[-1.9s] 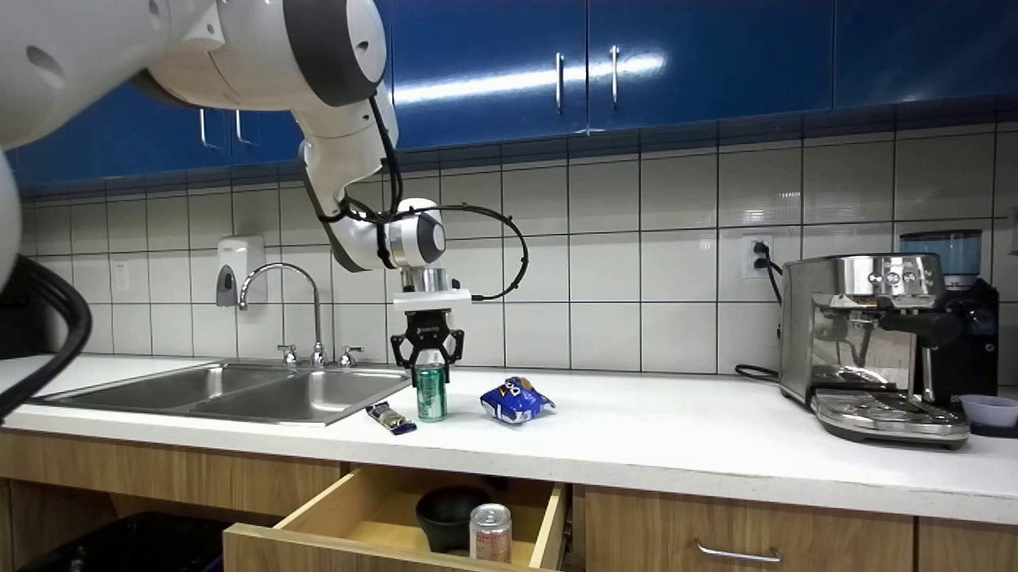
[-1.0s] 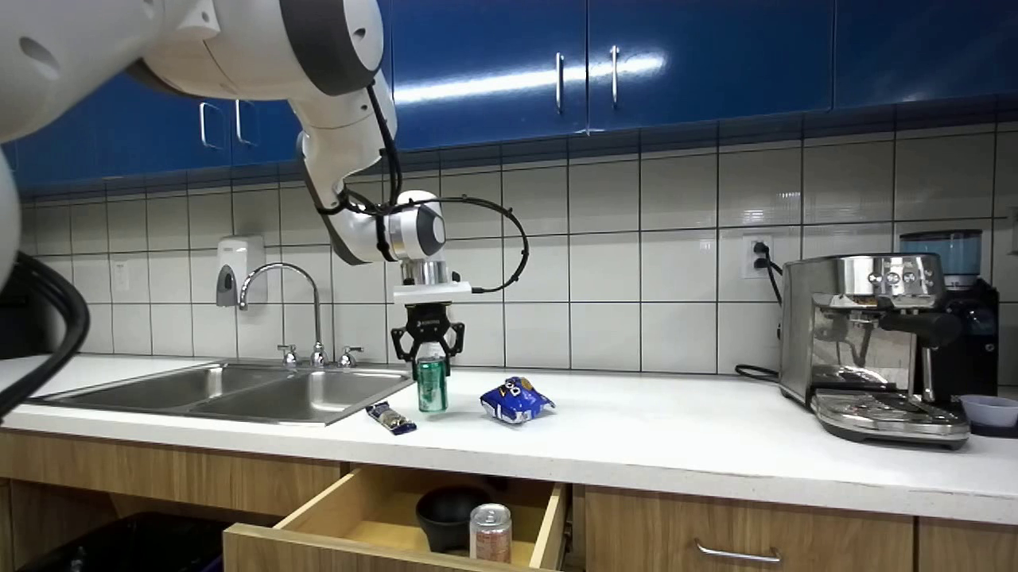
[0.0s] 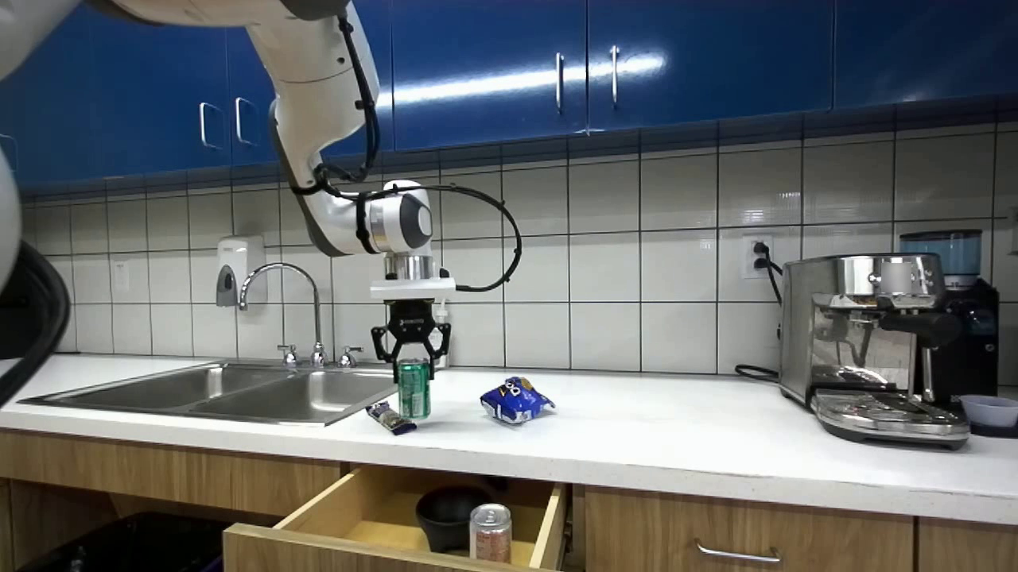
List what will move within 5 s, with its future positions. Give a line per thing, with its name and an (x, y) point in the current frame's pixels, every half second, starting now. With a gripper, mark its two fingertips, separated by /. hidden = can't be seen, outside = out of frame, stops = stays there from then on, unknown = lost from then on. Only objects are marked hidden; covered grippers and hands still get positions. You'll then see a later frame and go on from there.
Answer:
green soda can: (414, 389) (399, 402) (384, 419) (378, 441) (375, 465) (374, 491) (377, 510) (380, 527) stops
gripper: (430, 379)/(399, 383) (417, 391)/(383, 395) (404, 406)/(366, 411) (399, 426)/(359, 431) (396, 449)/(355, 454) (394, 477)/(354, 482) (398, 505)/(357, 509) (401, 519)/(361, 522) (405, 515)/(362, 519) (410, 507)/(351, 513) (406, 492)/(345, 496)

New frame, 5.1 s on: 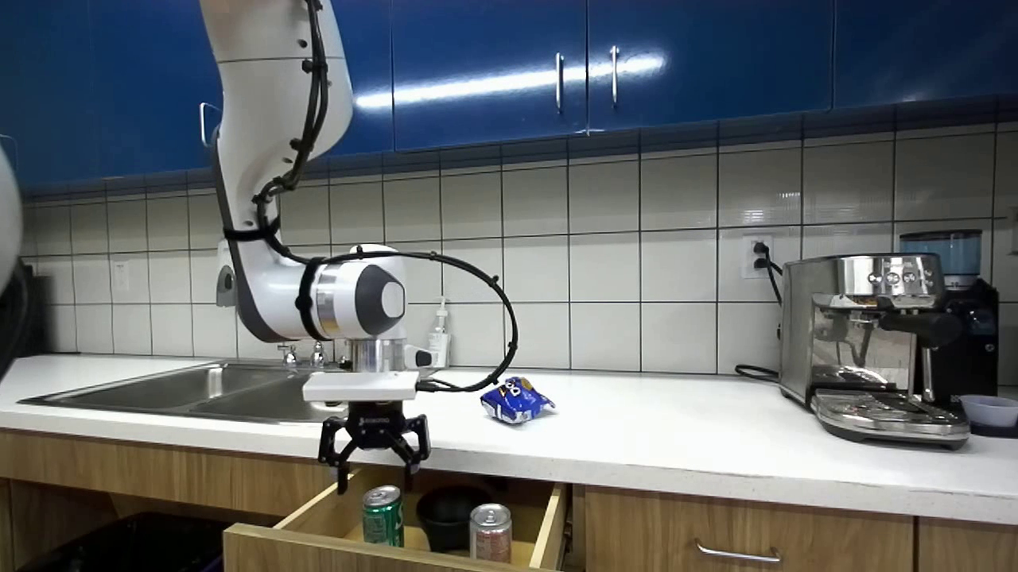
gripper: (406, 489)/(345, 493) (411, 484)/(345, 485) (409, 487)/(344, 488) (408, 491)/(342, 492) (398, 505)/(329, 504) (372, 528)/(299, 520) (352, 550)/(275, 538) (355, 563)/(277, 552) outside outside outside/(318, 567)

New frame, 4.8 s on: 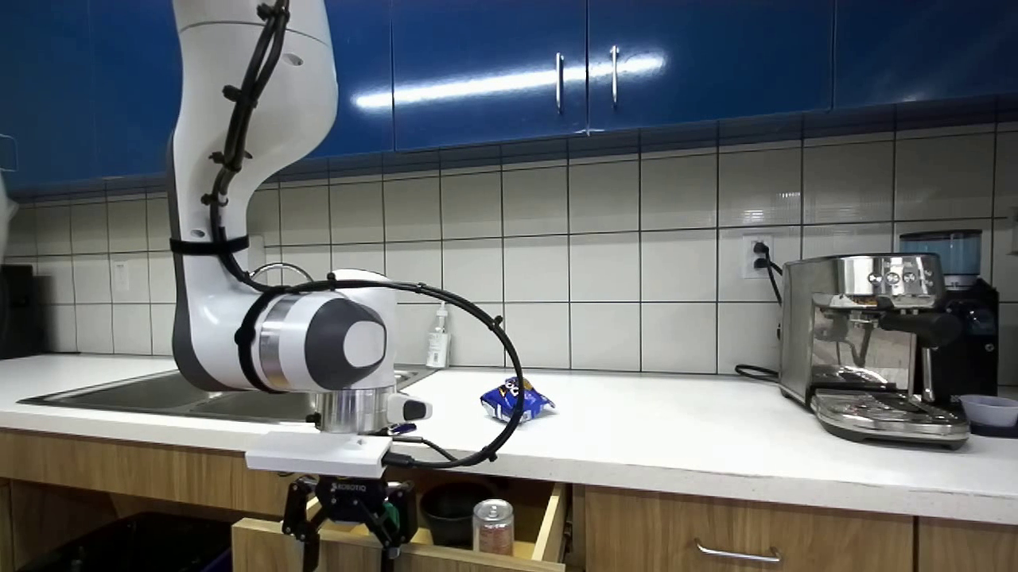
green soda can: (387, 521) (392, 517) (399, 512) (406, 506) (411, 503) stops
wooden drawer: (417, 542) (421, 539) (427, 536) (433, 533) (438, 529) (443, 526) (447, 524) stops
silver and orange can: (493, 539) (496, 533) (501, 525) (506, 516) (510, 513) stops
black bowl: (456, 515) (461, 510) (466, 504) (471, 498) (475, 493) (479, 489) hidden hidden hidden hidden hidden
gripper: outside (399, 567)/(333, 560) (416, 555)/(355, 546) (426, 542)/(367, 534) (435, 532)/(378, 525) (442, 524)/(387, 517) (451, 516)/(398, 510) (459, 512)/(407, 505) (458, 511)/(406, 504) (450, 506)/(398, 498) (447, 485)/(394, 478)

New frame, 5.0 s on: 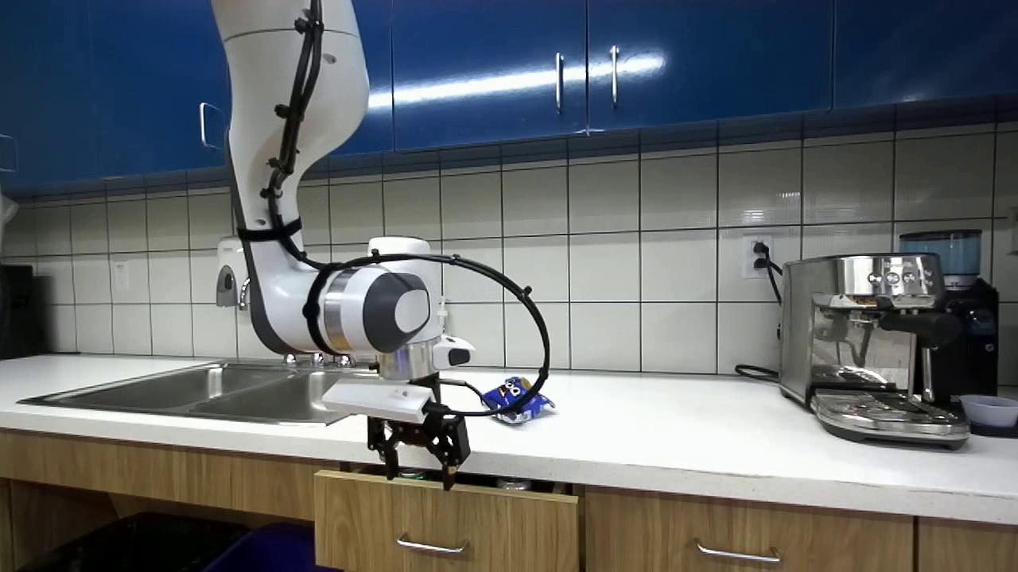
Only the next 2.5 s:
gripper: (447, 485)/(394, 478) (440, 468)/(384, 460) (428, 455)/(370, 448) stops

